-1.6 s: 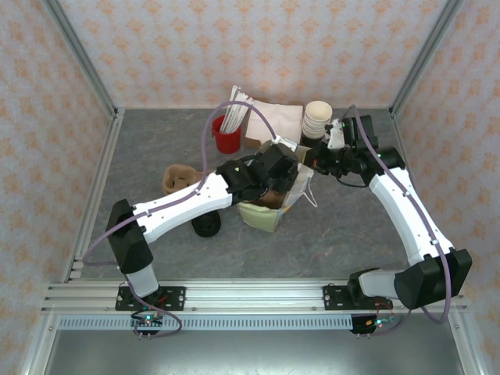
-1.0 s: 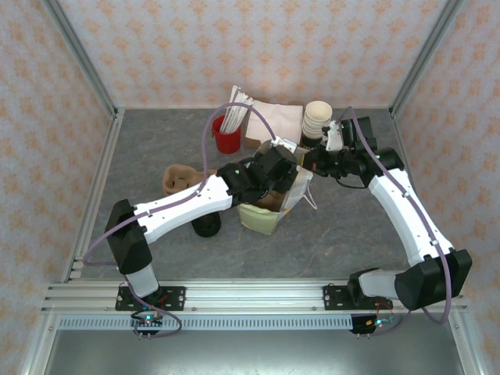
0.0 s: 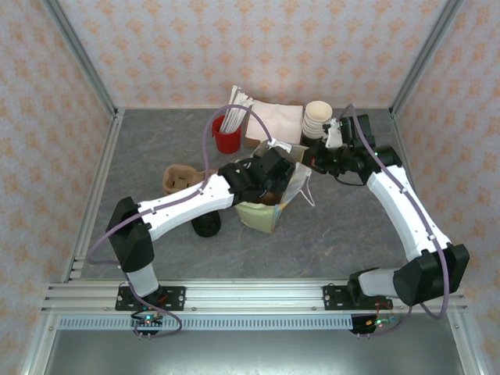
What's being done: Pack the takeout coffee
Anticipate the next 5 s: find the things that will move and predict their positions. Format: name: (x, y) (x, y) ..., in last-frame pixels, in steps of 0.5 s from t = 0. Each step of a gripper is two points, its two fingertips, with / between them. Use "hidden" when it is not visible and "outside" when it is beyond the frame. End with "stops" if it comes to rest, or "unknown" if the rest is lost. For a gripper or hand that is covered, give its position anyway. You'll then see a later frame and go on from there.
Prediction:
green and white paper bag: (273, 188) (274, 187) (274, 186) (274, 185) (274, 183) (273, 182) (271, 180) stops

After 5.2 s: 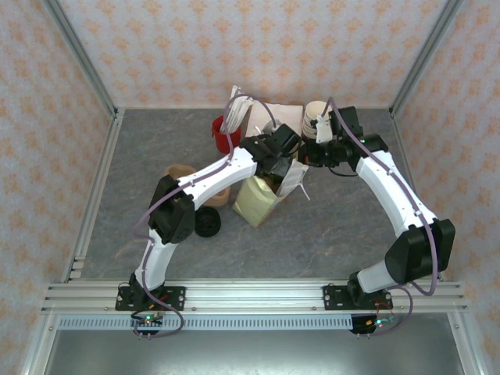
coffee cup with black lid: (273, 180) (273, 176) (272, 175) (271, 174) (271, 172) (270, 171) (270, 169) (270, 173) (272, 175) hidden hidden

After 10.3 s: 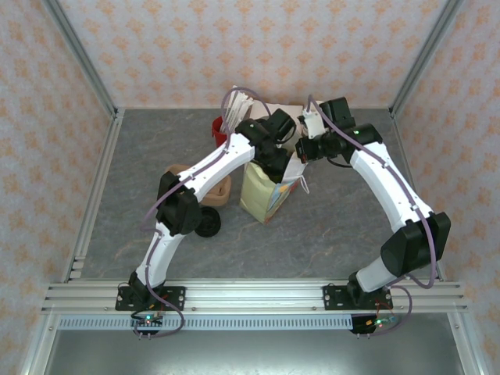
green and white paper bag: (272, 173) (272, 171) (275, 170) (275, 168) (281, 167) (280, 166) (281, 173) (277, 174) (267, 172) (260, 176) (259, 174)
coffee cup with black lid: hidden hidden (277, 168) (278, 165) (285, 164) (285, 162) (277, 160) (271, 160) (267, 165) (261, 173) (259, 173)
brown pulp cup carrier: hidden hidden (279, 179) (279, 178) (282, 178) (281, 177) (277, 179) (273, 181) (267, 184) (260, 187) (259, 187)
robot's left gripper: (262, 158)/(288, 166) (259, 152)/(287, 159) (263, 154)/(290, 160) (265, 150)/(293, 156) (276, 144)/(302, 148) (277, 102)/(304, 103) (220, 98)/(253, 95) (220, 104)/(253, 101) (210, 105)/(238, 99) (207, 97)/(228, 91) (211, 93)/(228, 89)
robot's right gripper: (299, 151)/(299, 151) (304, 152)/(304, 152) (306, 152)/(306, 152) (306, 149)/(306, 149) (309, 144)/(309, 144) (307, 142)/(307, 142) (305, 148)/(305, 148) (299, 145)/(299, 145) (290, 146)/(290, 146) (283, 148)/(284, 148) (276, 139)/(283, 138)

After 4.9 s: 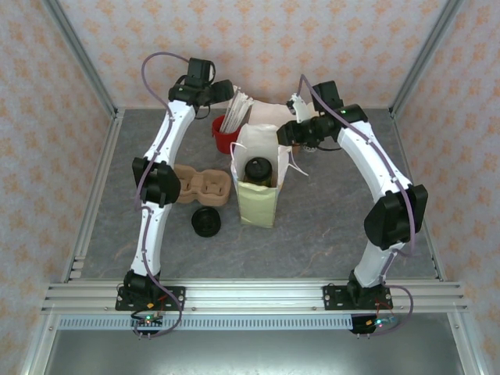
robot's left gripper: (210, 95)/(228, 90) (216, 92)/(231, 89) (220, 93)/(235, 90) (222, 93)/(236, 90) (225, 94)/(240, 91) (225, 91)/(240, 88) (224, 92)/(240, 89) (216, 96)/(230, 93) (206, 95)/(223, 91) (214, 97)/(226, 95) (217, 97)/(222, 96)
robot's right gripper: (277, 140)/(283, 139) (276, 135)/(283, 134) (276, 135)/(284, 133) (277, 132)/(285, 130) (276, 130)/(284, 128) (277, 132)/(284, 131) (277, 132)/(285, 131) (276, 132)/(284, 131) (277, 132)/(285, 131) (277, 130)/(285, 129) (277, 116)/(286, 115)

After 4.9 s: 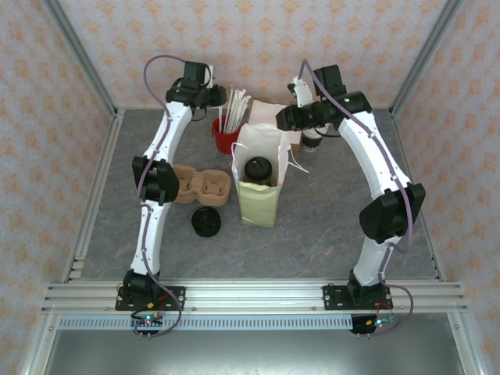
white wrapped straw: (220, 114) (220, 114) (221, 116) (227, 108) (233, 99) (241, 113) (253, 158) (246, 170) (247, 173) stops
robot's left gripper: (216, 97)/(223, 96) (219, 98)/(221, 97) (218, 99)/(219, 99) (214, 76)/(215, 76) (215, 53)/(216, 54) (240, 87)/(241, 88) (256, 129)/(259, 131) (238, 138)/(255, 143) (228, 140)/(248, 146) (224, 139)/(249, 146) (231, 152)/(254, 154)
robot's right gripper: (277, 123)/(285, 122) (289, 77)/(299, 78) (286, 85)/(297, 89) (295, 87)/(307, 90) (294, 92)/(306, 95) (280, 91)/(292, 92) (269, 104)/(281, 104) (261, 116)/(274, 114) (261, 122)/(276, 119) (261, 117)/(277, 116) (256, 117)/(272, 118)

